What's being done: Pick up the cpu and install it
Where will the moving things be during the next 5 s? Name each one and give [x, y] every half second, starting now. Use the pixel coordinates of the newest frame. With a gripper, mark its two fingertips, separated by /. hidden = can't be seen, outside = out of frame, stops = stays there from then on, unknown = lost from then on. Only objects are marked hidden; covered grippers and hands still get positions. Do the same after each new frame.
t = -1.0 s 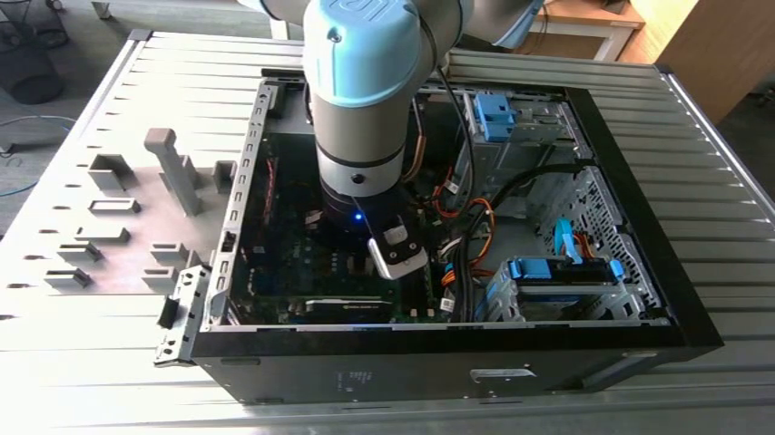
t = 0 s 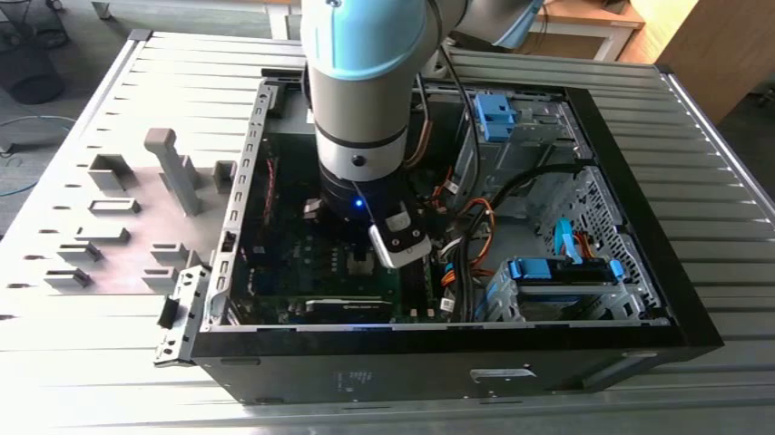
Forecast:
gripper: [367, 256]/[366, 256] [367, 253]/[366, 253] [367, 252]/[367, 252] [369, 252]/[369, 252] [369, 253]/[369, 253] [371, 252]/[371, 252] [375, 252]/[374, 252] [379, 252]/[378, 252] stops

